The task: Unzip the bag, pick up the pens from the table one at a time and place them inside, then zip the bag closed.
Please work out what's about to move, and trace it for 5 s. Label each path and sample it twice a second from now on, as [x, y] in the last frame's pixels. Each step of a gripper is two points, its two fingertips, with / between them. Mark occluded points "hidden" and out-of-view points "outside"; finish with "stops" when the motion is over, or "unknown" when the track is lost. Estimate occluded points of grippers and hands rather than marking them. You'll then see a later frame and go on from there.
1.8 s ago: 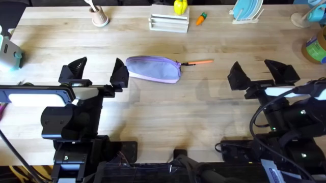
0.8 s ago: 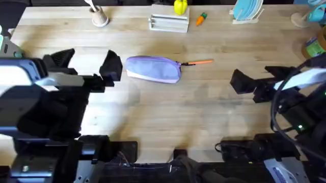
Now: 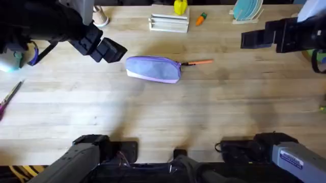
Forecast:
robot's left gripper: [96, 21]/[121, 44] [119, 31]/[125, 57] [135, 48]/[136, 69] [138, 50]/[139, 71] [138, 60]/[138, 60] stops
robot's right gripper: [245, 41]/[276, 38] [245, 41]/[276, 38] [245, 41]/[276, 38] [245, 41]/[276, 38] [240, 43]/[269, 42] [194, 48]/[211, 51] [177, 49]/[193, 57] [165, 53]/[180, 63] [171, 60]/[177, 64] [175, 64]/[175, 64] [176, 60]/[176, 60]

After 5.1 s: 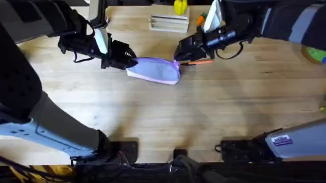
purple zippered pencil bag: [153, 70] [153, 70] [153, 70] [153, 70] [153, 70] [153, 70] [154, 69] [155, 64] [153, 63] [150, 63] [148, 62]
robot's right gripper: [176, 57]/[176, 57] [176, 54]/[176, 54] [170, 51]/[185, 59] [173, 51]/[189, 62] [175, 58]/[186, 69] [178, 64]/[180, 66] [181, 63]/[181, 63] [182, 48]/[182, 48] [156, 42]/[156, 42] [137, 43]/[137, 43] [121, 42]/[121, 42]

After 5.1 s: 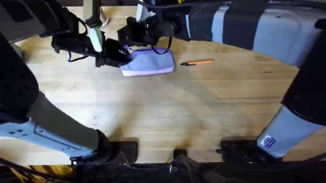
robot's left gripper: [133, 58]/[133, 58] [135, 58]/[135, 59] [138, 47]/[139, 69] [122, 35]/[126, 59] [108, 34]/[114, 56] stops
robot's right gripper: [121, 42]/[121, 42] [141, 30]/[154, 29] [158, 25]/[172, 18] [159, 36]/[159, 36] [152, 49]/[152, 49] [143, 56]/[143, 56] [140, 74]/[141, 58] [144, 77]/[146, 57] [190, 56]/[194, 34] [201, 71]/[205, 51] [201, 75]/[203, 59]

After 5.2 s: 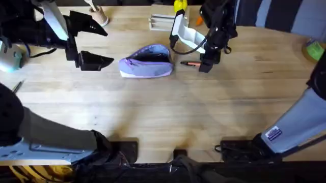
orange pen: [197, 64] [191, 45] [172, 36] [155, 53] [150, 61] [149, 64] [150, 64] [150, 65] [150, 65] hidden [150, 65]
robot's left gripper: [107, 33]/[114, 56] [107, 33]/[114, 56] [107, 33]/[114, 56] [107, 33]/[114, 56] [107, 33]/[114, 56] [107, 33]/[114, 56] [105, 36]/[111, 59] [109, 46]/[113, 66] [111, 50]/[115, 68] stops
robot's right gripper: [202, 69]/[203, 64] [201, 64]/[201, 63] [181, 39]/[181, 39] [163, 58]/[162, 58] [151, 63]/[151, 63] [153, 72]/[146, 50] [147, 54]/[150, 29] [127, 46]/[150, 43] [115, 51]/[144, 55] [113, 66]/[139, 73] [112, 58]/[136, 68]

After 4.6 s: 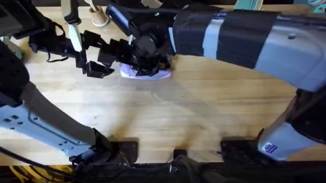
purple zippered pencil bag: [147, 62] [147, 62] [147, 62] [147, 62] [148, 62] [150, 62] [152, 60] [153, 59] [152, 60] stops
robot's left gripper: [111, 49]/[115, 68] [111, 49]/[115, 68] [111, 49]/[115, 68] [112, 50]/[116, 68] [129, 56]/[129, 58] [131, 54]/[131, 54] [132, 55]/[132, 55] [135, 54]/[135, 54] [130, 56]/[130, 56] [129, 54]/[129, 58] [127, 47]/[130, 65]
robot's right gripper: [111, 64]/[137, 72] [113, 56]/[135, 66] [125, 59]/[129, 61] [125, 59]/[125, 59] [124, 56]/[124, 56] [142, 49]/[142, 49] [181, 45]/[181, 45] [187, 55]/[188, 55] [200, 49]/[212, 51] [219, 26]/[249, 29] [220, 25]/[251, 28]

